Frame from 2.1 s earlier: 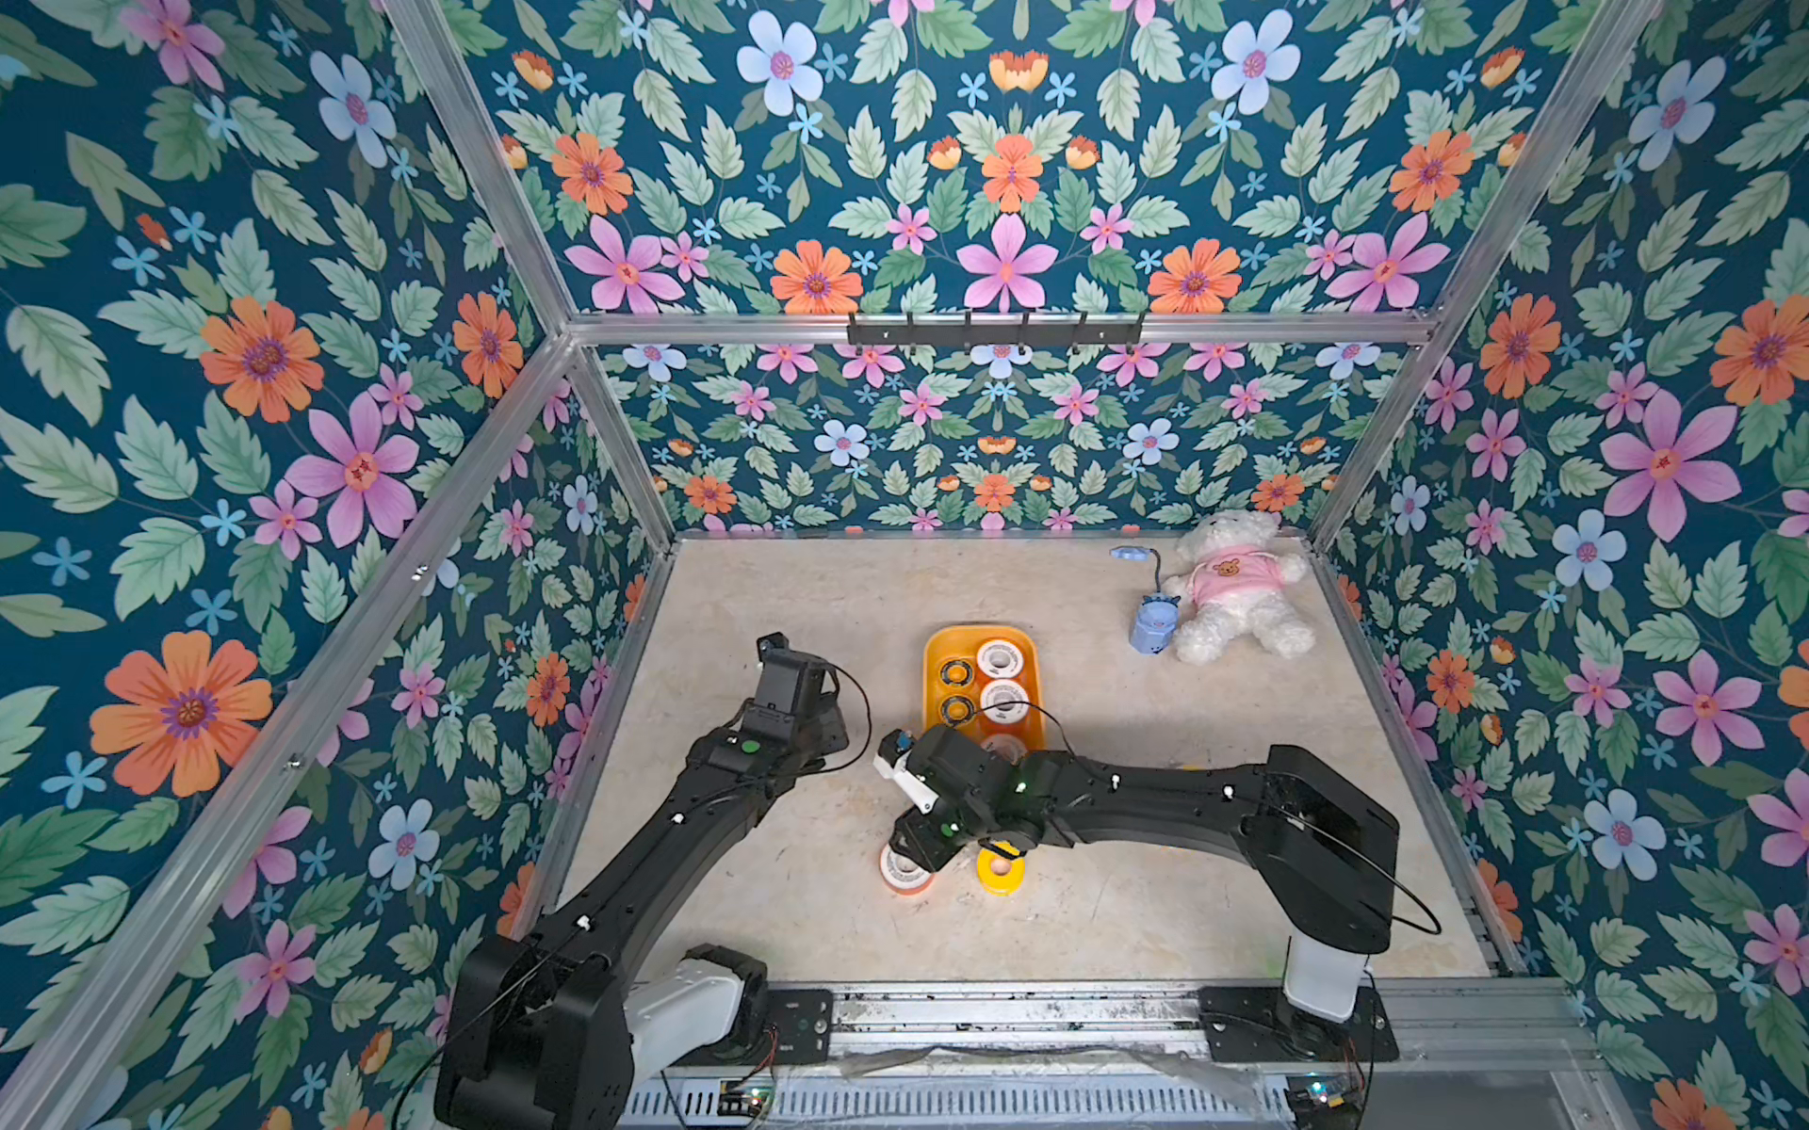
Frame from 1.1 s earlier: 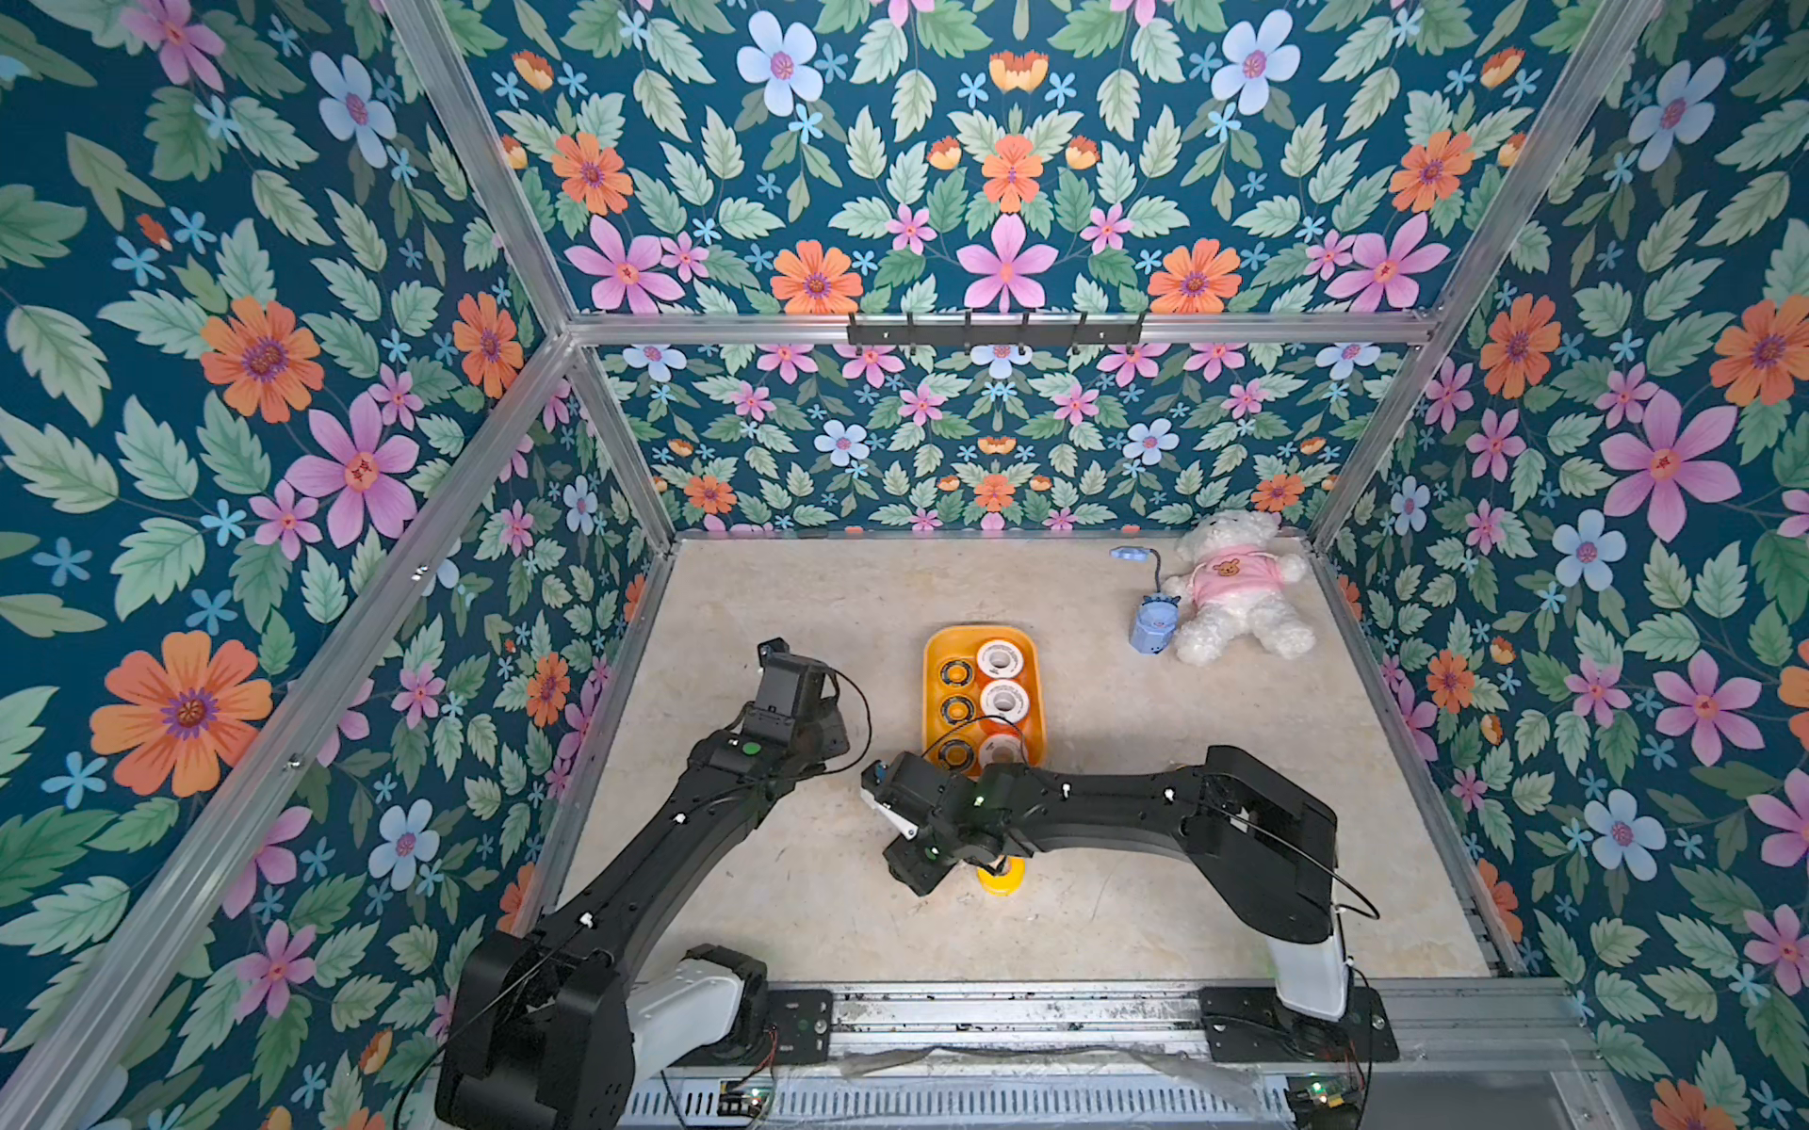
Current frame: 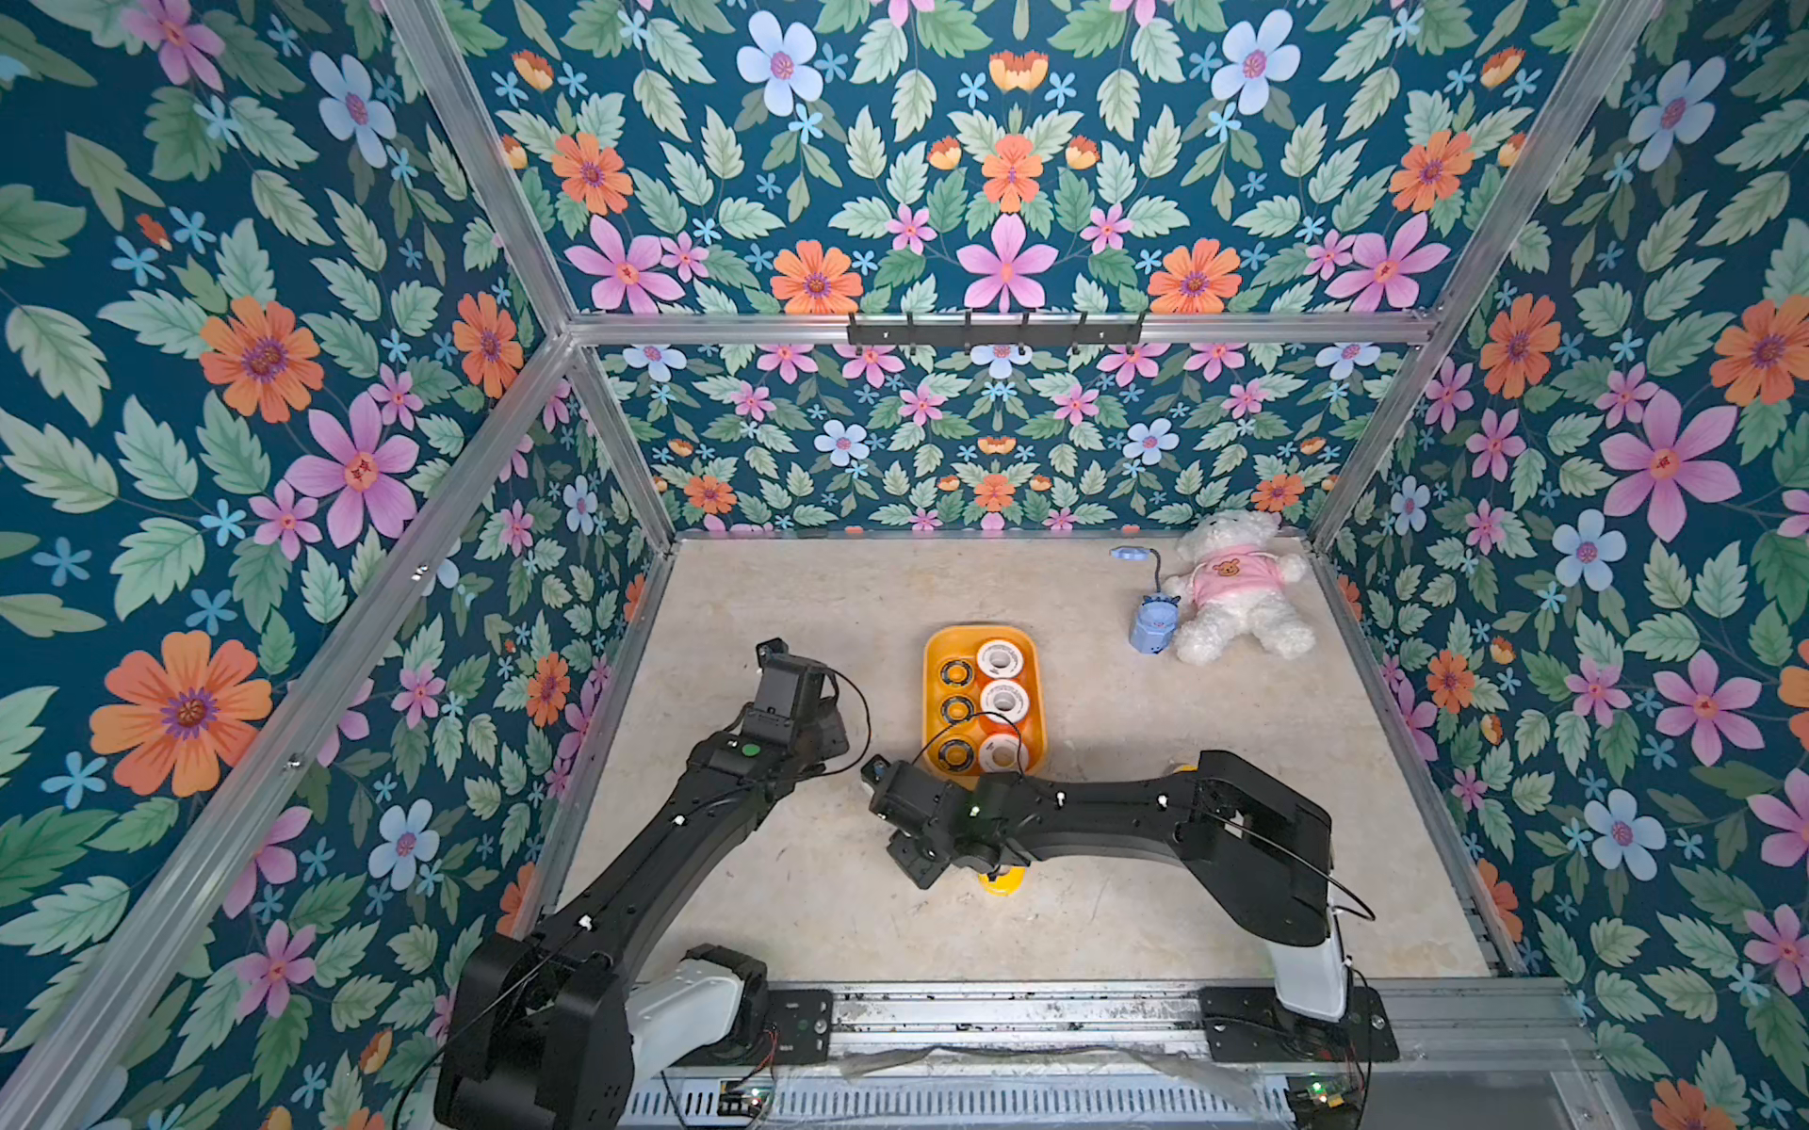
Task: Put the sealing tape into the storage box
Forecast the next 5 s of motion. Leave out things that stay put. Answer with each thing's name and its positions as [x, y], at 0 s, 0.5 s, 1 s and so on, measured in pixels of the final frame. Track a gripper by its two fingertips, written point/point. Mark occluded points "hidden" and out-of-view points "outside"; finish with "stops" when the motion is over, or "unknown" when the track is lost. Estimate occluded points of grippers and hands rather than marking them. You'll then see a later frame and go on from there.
white and orange tape roll: hidden [907, 813] [938, 764] [967, 718] hidden hidden hidden hidden hidden [1006, 749] [1006, 749]
right gripper: [922, 887]/[893, 850] [923, 845]/[895, 811] [947, 799]/[922, 764] [971, 758]/[949, 721] [987, 769]/[973, 726] [992, 771]/[981, 729] [997, 774]/[986, 731] [998, 774]/[986, 732] [996, 770]/[985, 726] [996, 758]/[985, 714] [997, 741]/[988, 700]

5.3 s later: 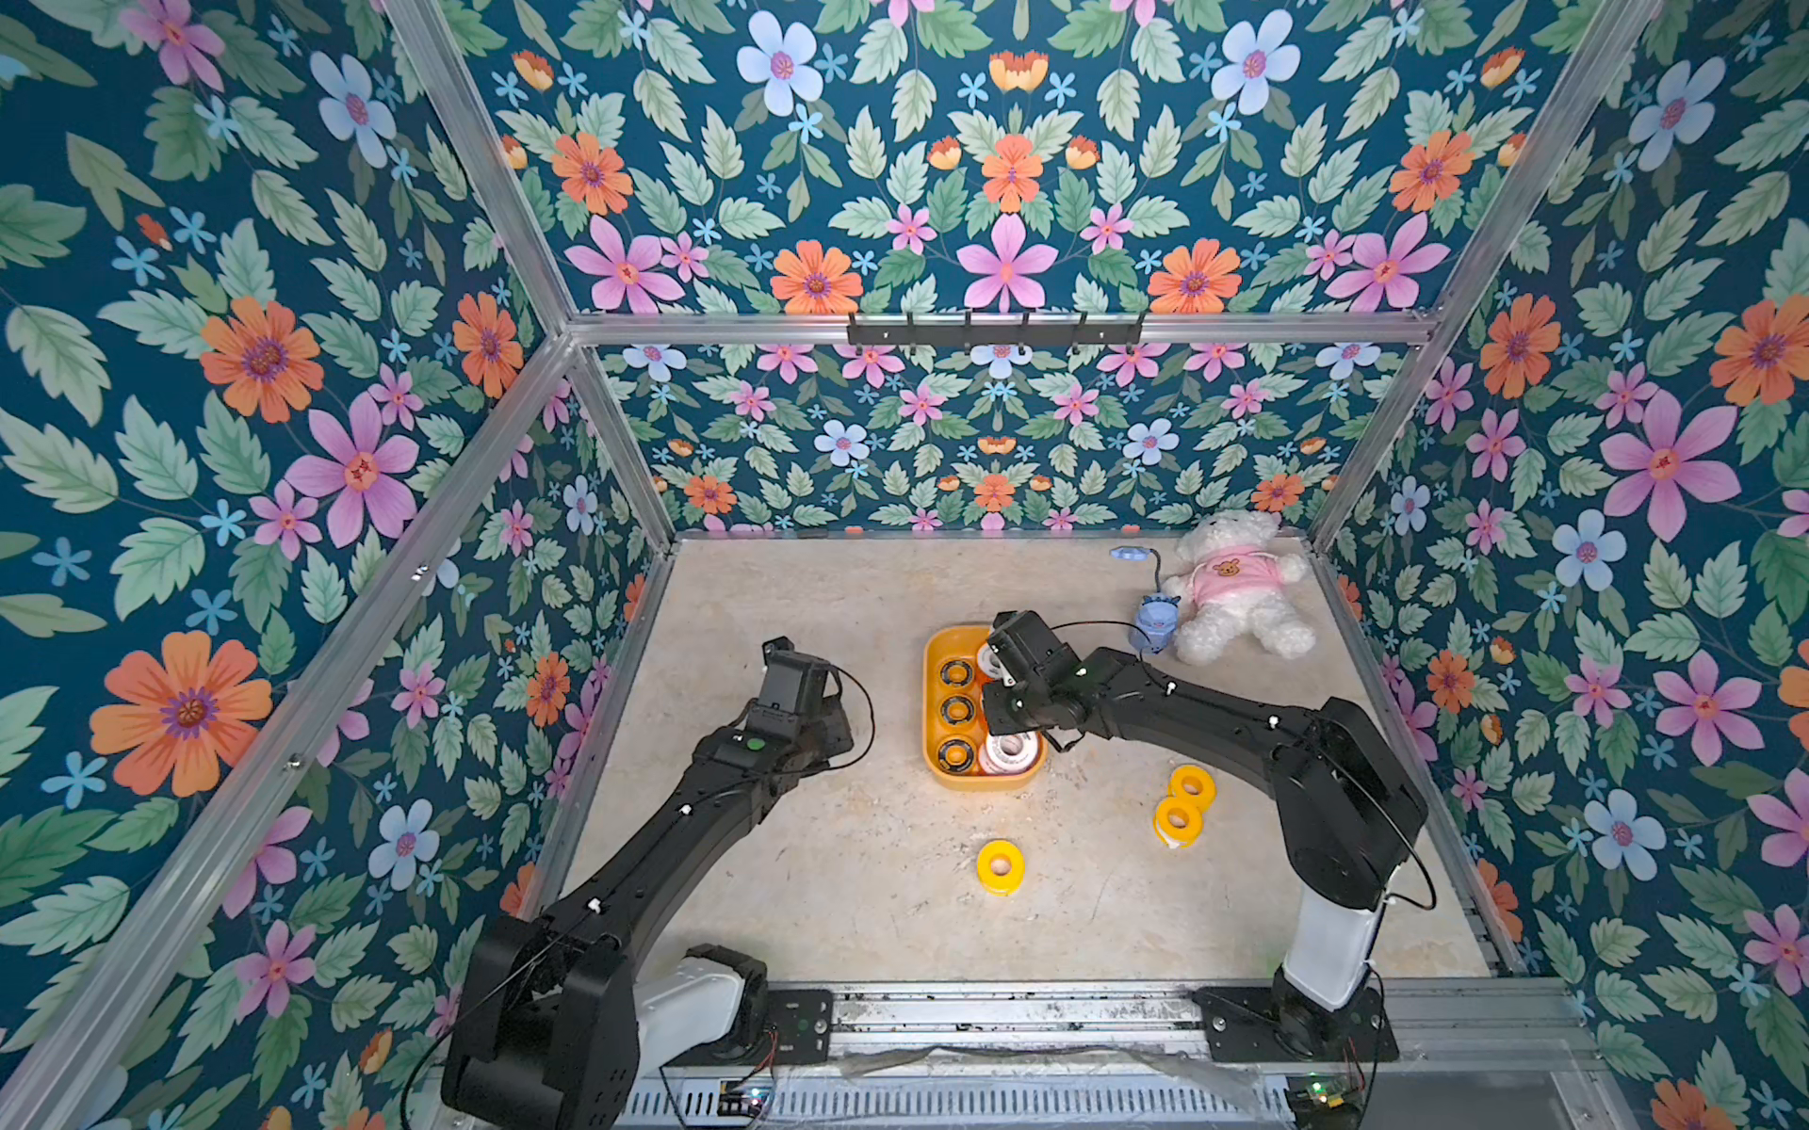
left gripper: [811, 734]/[842, 746] [813, 734]/[844, 748] [839, 741]/[867, 764] [906, 778]/[926, 811] [967, 821]/[981, 860] [997, 843]/[1009, 886] [1000, 845]/[1011, 889] [999, 845]/[1010, 888] [998, 838]/[1011, 880] [976, 758]/[999, 793] [941, 684]/[973, 708]
right gripper: [998, 732]/[989, 692] [1006, 740]/[997, 696] [1050, 731]/[1040, 689] [1102, 727]/[1089, 689] [1118, 730]/[1104, 694] [1117, 732]/[1102, 695] [1115, 732]/[1101, 695] [1111, 733]/[1097, 697] [1102, 732]/[1087, 696] [1072, 710]/[1052, 683] [1054, 701]/[1037, 675]

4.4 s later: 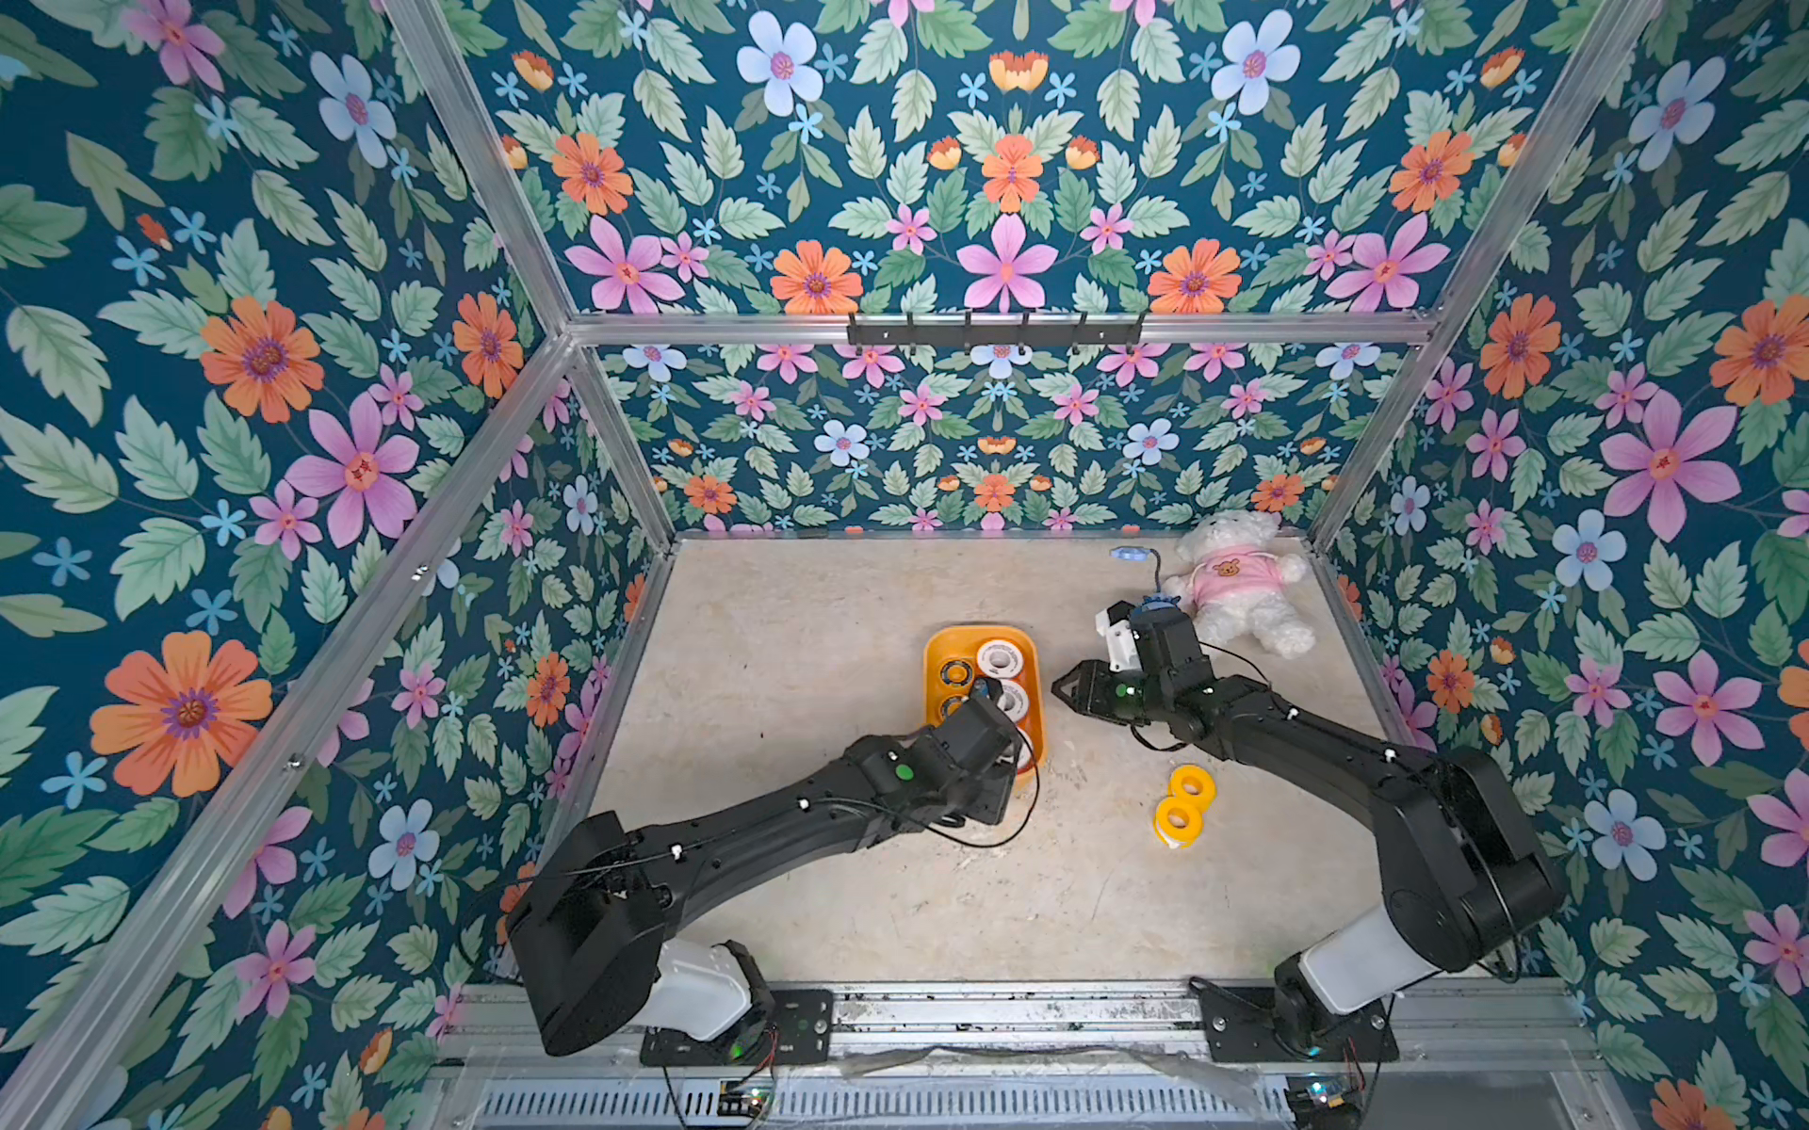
left gripper: [981, 768]/[1003, 805] [941, 686]/[972, 712] [937, 666]/[974, 686] [936, 658]/[975, 675] [936, 660]/[975, 675] [934, 661]/[977, 675] [934, 656]/[979, 670] [927, 653]/[968, 670] [902, 671]/[937, 692] [883, 693]/[917, 716] [879, 701]/[913, 723]
right gripper: [1074, 712]/[1054, 684] [1054, 701]/[1037, 675] [1052, 703]/[1035, 677] [1052, 703]/[1035, 678] [1052, 703]/[1035, 678] [1052, 703]/[1035, 678] [1053, 703]/[1036, 678] [1073, 705]/[1057, 677] [1121, 728]/[1117, 694] [1156, 769]/[1175, 736] [1165, 789]/[1198, 762]

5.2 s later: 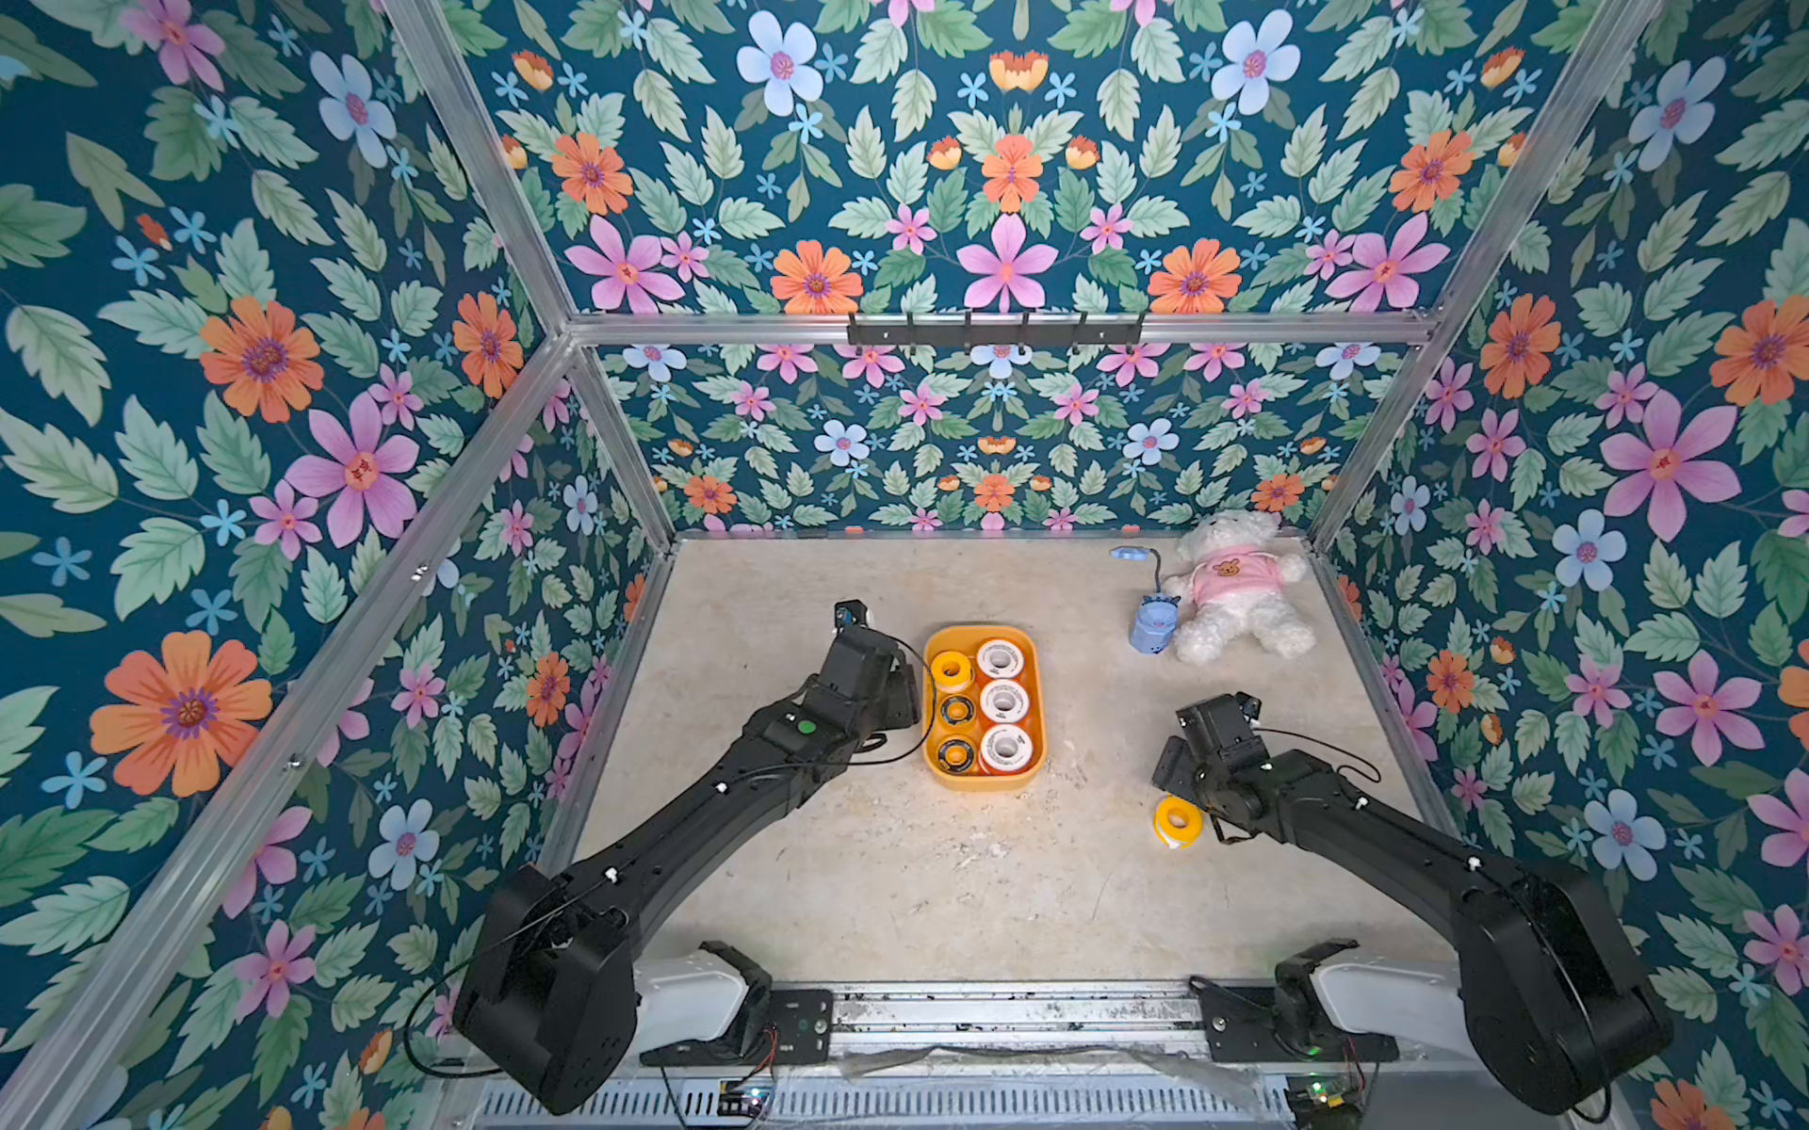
right gripper: [1165, 794]/[1201, 768] [1167, 797]/[1204, 774] [1170, 794]/[1203, 771] [1161, 778]/[1189, 751] [1119, 746]/[1130, 712] [1046, 728]/[1044, 691] [972, 709]/[958, 670] [953, 721]/[939, 681] stops

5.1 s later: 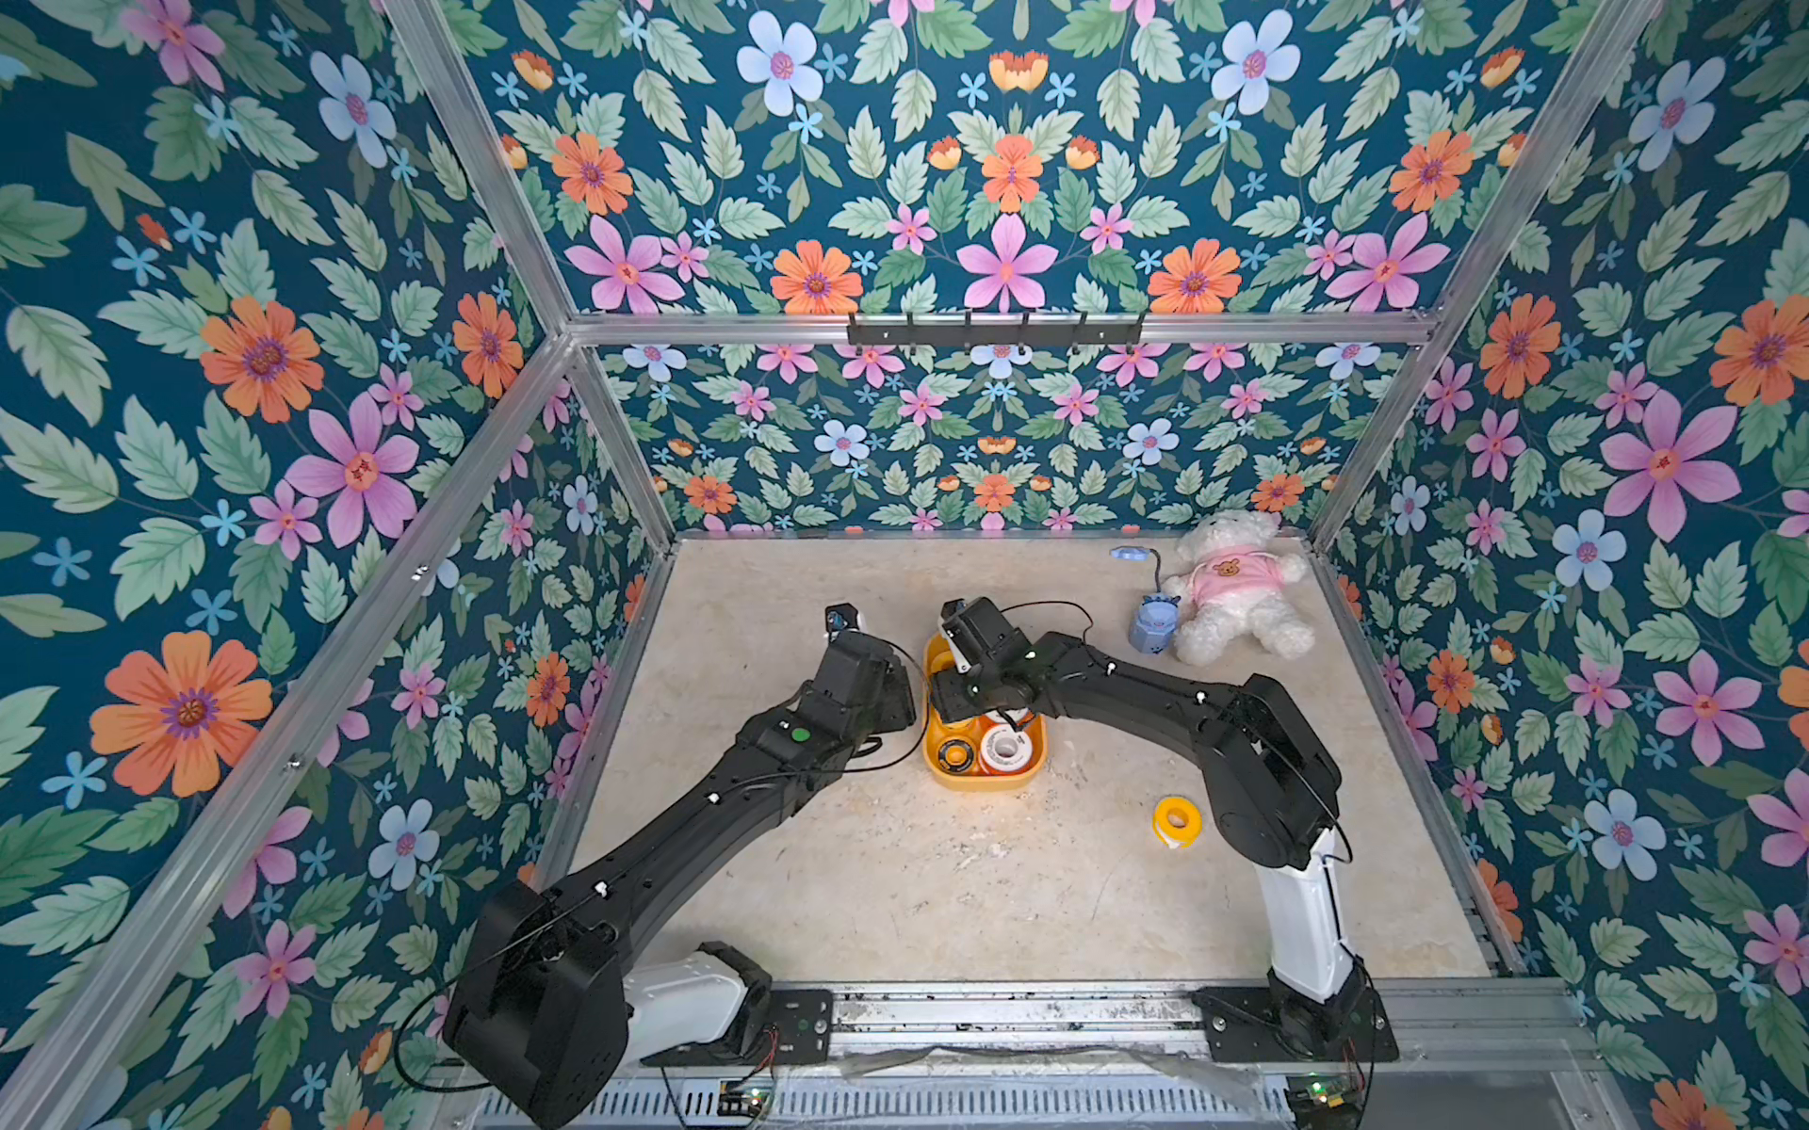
yellow tape roll: [1176, 819] [1176, 819] [1176, 819] [1176, 819] [1176, 819] hidden hidden hidden [1119, 785] [1049, 745] [986, 728]
left gripper: [876, 701]/[910, 723] [877, 702]/[911, 724] [881, 708]/[914, 731] [891, 715]/[919, 740] [893, 715]/[922, 740] [893, 715]/[922, 740] [893, 715]/[922, 740] [899, 717]/[925, 743] [914, 722]/[930, 750] [921, 725]/[931, 750] [927, 729]/[933, 746]
right gripper: [955, 723]/[936, 686] [967, 721]/[949, 680] [1022, 724]/[1014, 679] [1116, 784]/[1125, 741] [1149, 827]/[1174, 791] [1154, 833]/[1188, 803] [1156, 832]/[1190, 804] [1148, 825]/[1177, 795] [1112, 799]/[1118, 763] [1052, 765]/[1037, 725] [991, 748]/[974, 708]

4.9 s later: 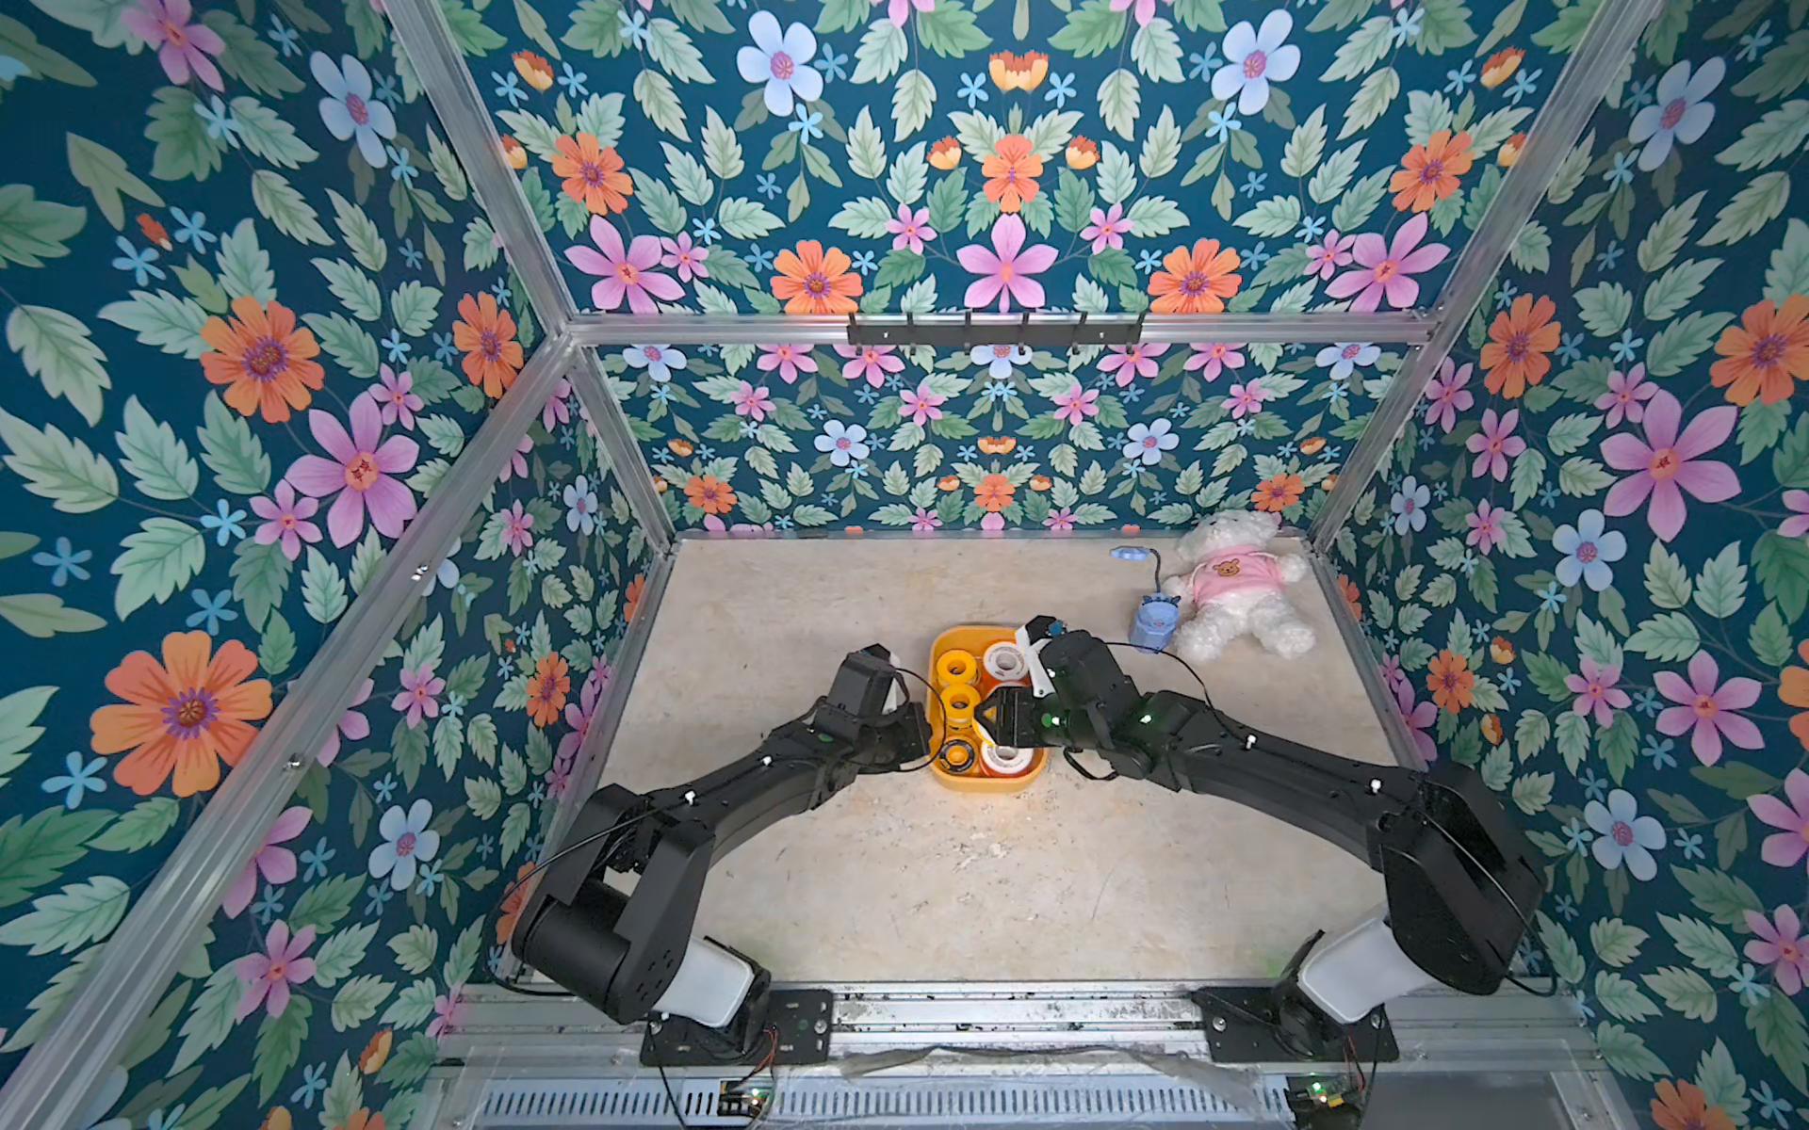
yellow tape roll: [992, 726] [963, 735] [958, 738] stops
left gripper: [927, 729]/[933, 746] [927, 729]/[933, 746] [927, 729]/[933, 746] [927, 729]/[933, 746] [927, 729]/[933, 746] [921, 719]/[931, 744] [917, 713]/[927, 743] [916, 712]/[924, 743] [914, 712]/[922, 743] [911, 712]/[919, 743] [872, 718]/[895, 741]
right gripper: [998, 746]/[981, 706] [966, 755]/[951, 715] [961, 758]/[944, 719] [961, 763]/[944, 726] [961, 765]/[944, 728] [963, 758]/[950, 719] [966, 761]/[953, 723] [969, 766]/[955, 729] [972, 766]/[958, 729] [970, 761]/[956, 722] [1044, 737]/[1032, 689]

